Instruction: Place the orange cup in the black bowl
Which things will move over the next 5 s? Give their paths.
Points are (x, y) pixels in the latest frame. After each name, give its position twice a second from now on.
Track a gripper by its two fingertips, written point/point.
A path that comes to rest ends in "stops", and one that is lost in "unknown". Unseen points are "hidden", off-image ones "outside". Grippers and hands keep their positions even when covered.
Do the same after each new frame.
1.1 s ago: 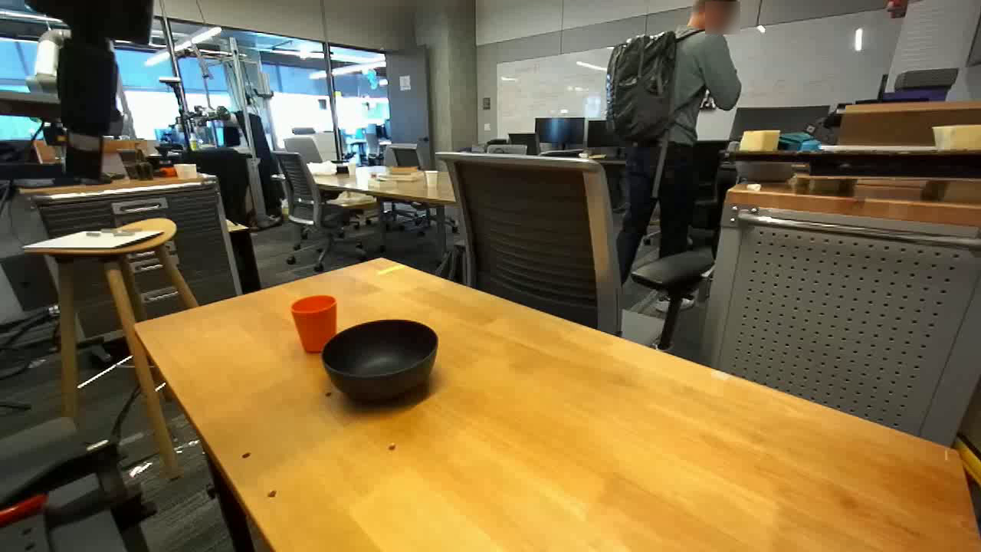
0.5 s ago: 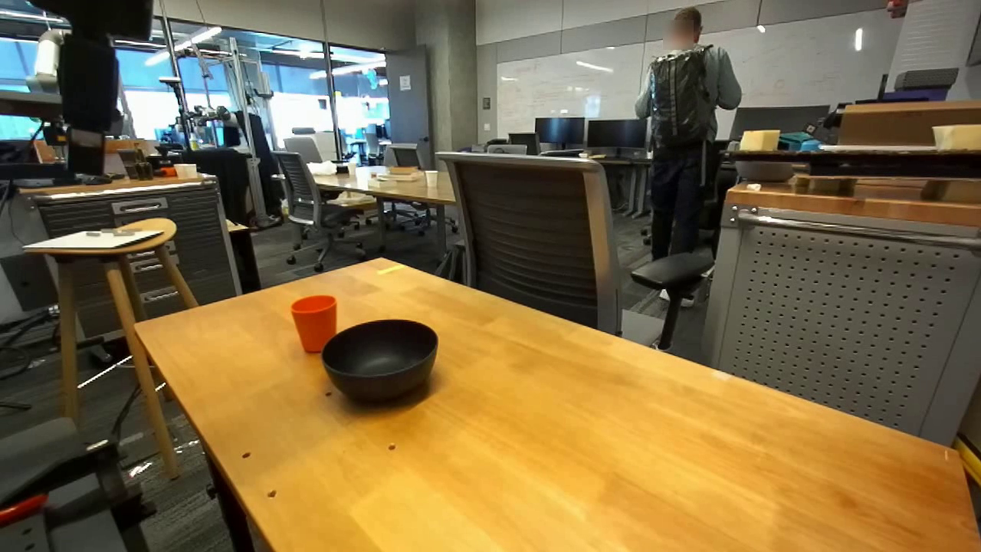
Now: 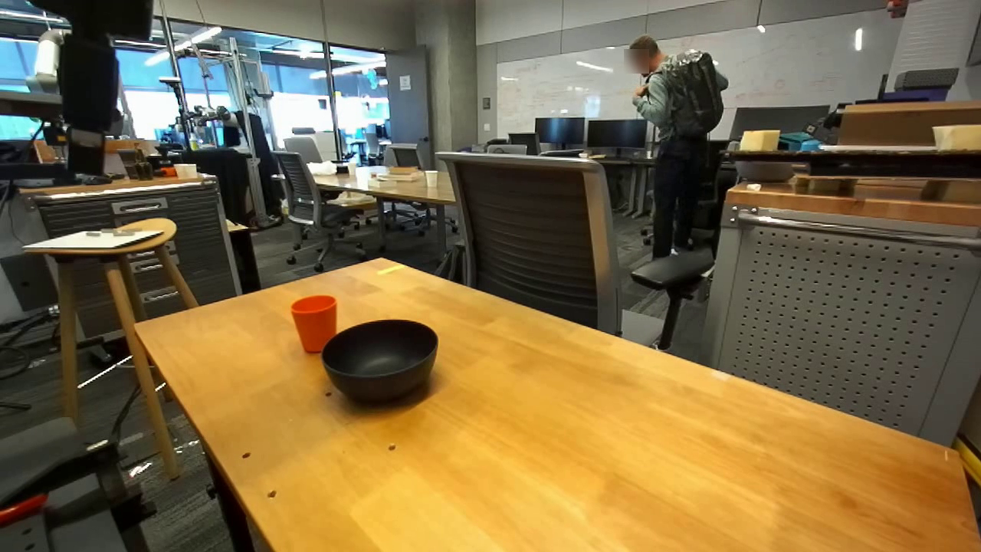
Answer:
orange cup: (314, 324) (314, 324) (314, 324) (314, 324) (314, 324) (314, 324) (314, 324) (315, 324) (323, 318) (331, 311) (368, 261)
gripper: (86, 172)/(88, 152) (86, 172)/(88, 152) (86, 172)/(88, 152) (140, 196)/(136, 176) (258, 240)/(246, 227) (338, 277)/(325, 271) (339, 297)/(329, 289) (333, 319)/(327, 310) (326, 327)/(324, 323) (326, 313)/(325, 312) (365, 255)/(365, 254)

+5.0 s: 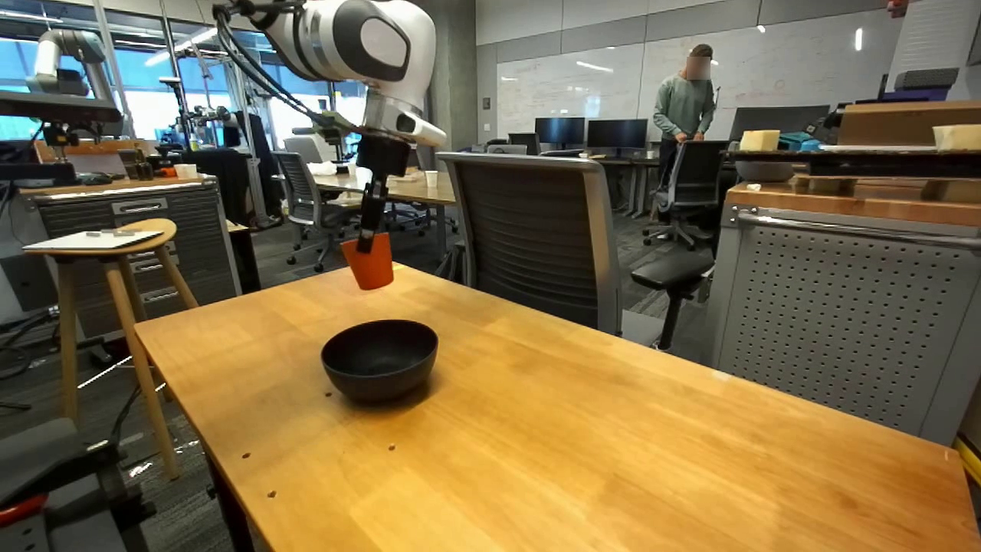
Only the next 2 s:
orange cup: (368, 261) (364, 302) (368, 351) stops
gripper: (365, 255)/(365, 254) (354, 284)/(355, 284) (357, 347)/(358, 346) (362, 354)/(367, 348) (351, 284)/(361, 270)

